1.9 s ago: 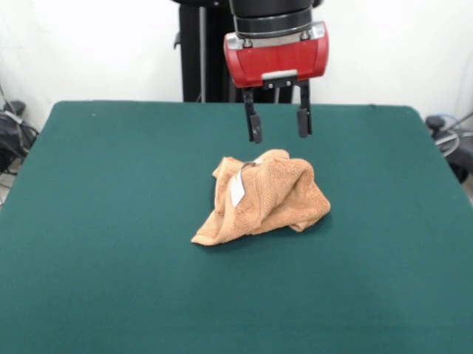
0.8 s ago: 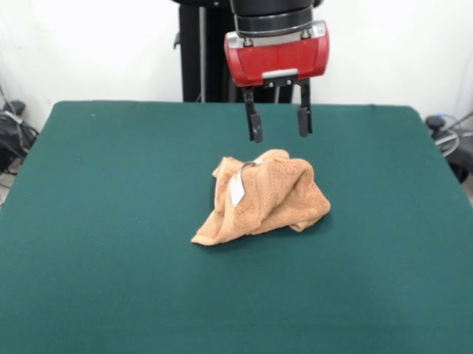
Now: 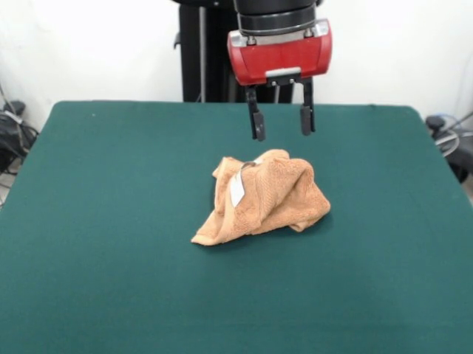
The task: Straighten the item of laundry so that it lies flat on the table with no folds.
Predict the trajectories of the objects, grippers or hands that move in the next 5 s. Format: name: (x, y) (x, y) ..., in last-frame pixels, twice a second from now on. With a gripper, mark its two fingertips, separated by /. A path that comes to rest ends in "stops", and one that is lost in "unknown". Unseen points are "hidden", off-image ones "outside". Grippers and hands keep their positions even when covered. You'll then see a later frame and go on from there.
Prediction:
gripper: (305, 134)/(270, 139) (303, 133)/(269, 138) (306, 132)/(272, 137) (307, 131)/(273, 137) (308, 132)/(274, 137) (315, 139)/(281, 145) (316, 141)/(283, 148) (301, 136)/(268, 143) (300, 144)/(267, 151) (305, 148)/(273, 155) (309, 156)/(277, 163)

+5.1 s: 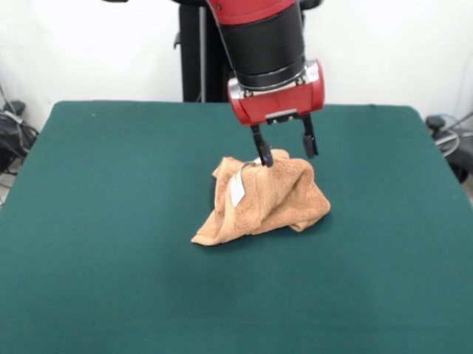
gripper: (309, 157)/(277, 164) (317, 171)/(284, 179) (323, 173)/(289, 182) (320, 168)/(286, 177) (318, 167)/(283, 176) (314, 167)/(280, 176) (311, 166)/(276, 175) (310, 166)/(275, 175) (298, 167)/(264, 176) (285, 172)/(250, 180) (289, 171)/(253, 179)

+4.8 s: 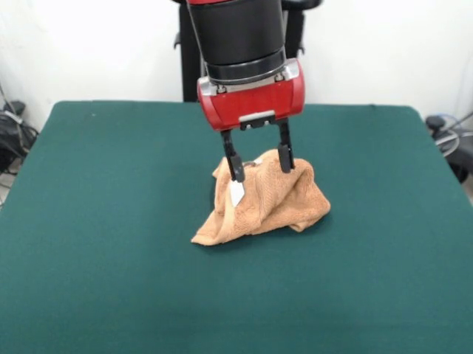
gripper: (286, 172)/(251, 180) (295, 170)/(259, 178) (298, 171)/(263, 179) (298, 176)/(263, 184) (293, 180)/(259, 189) (299, 186)/(266, 195) (302, 189)/(268, 198) (301, 188)/(267, 197) (307, 190)/(270, 199) (313, 168)/(276, 177) (313, 171)/(275, 180)

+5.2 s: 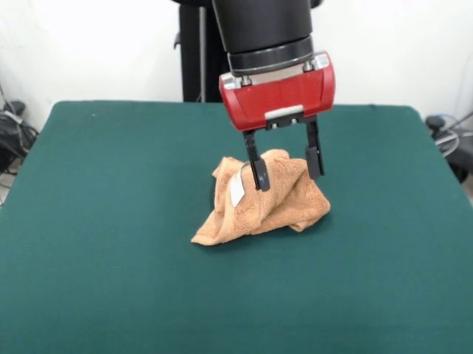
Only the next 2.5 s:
gripper: (315, 178)/(276, 188) (316, 180)/(276, 190) (304, 124)/(267, 132) (311, 125)/(276, 133) (320, 164)/(287, 173) (301, 179)/(271, 188)

